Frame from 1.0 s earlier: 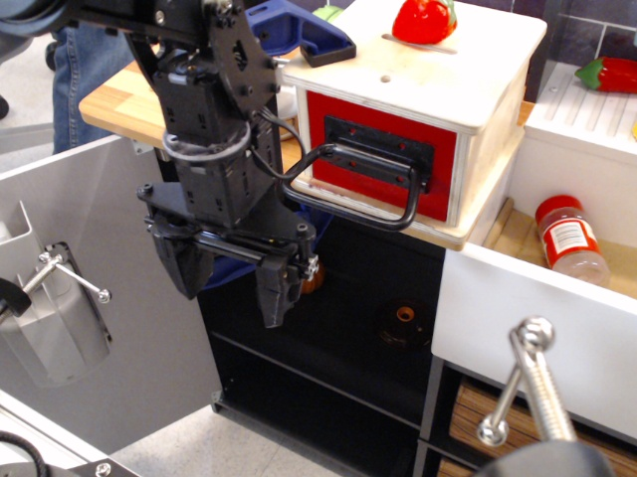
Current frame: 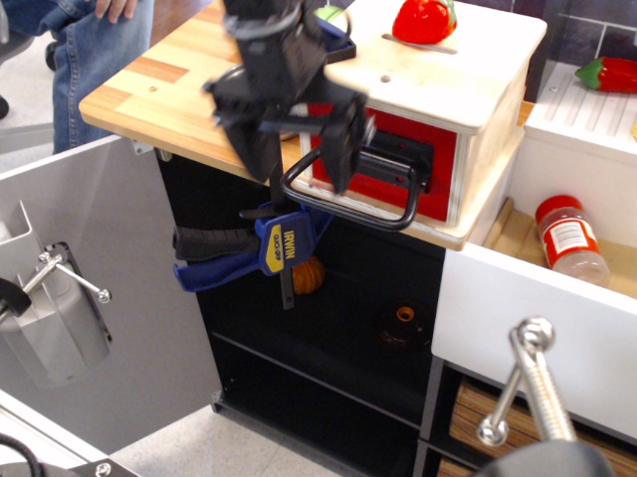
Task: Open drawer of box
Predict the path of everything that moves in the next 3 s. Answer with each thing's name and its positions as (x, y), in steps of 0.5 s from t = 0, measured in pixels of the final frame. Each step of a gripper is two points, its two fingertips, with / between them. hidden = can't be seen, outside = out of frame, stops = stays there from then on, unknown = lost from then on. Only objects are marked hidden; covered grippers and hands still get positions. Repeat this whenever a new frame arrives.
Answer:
red-fronted wooden drawer with black handle: (380, 154) (380, 154) (380, 154) (380, 154) (370, 169) (345, 205) (340, 212)
black robot gripper: (262, 180)/(339, 192) (292, 169)/(364, 181) (313, 190)/(385, 205) (316, 191)/(387, 206) (302, 238)/(370, 257) (250, 292)/(325, 318) (202, 370)/(269, 402)

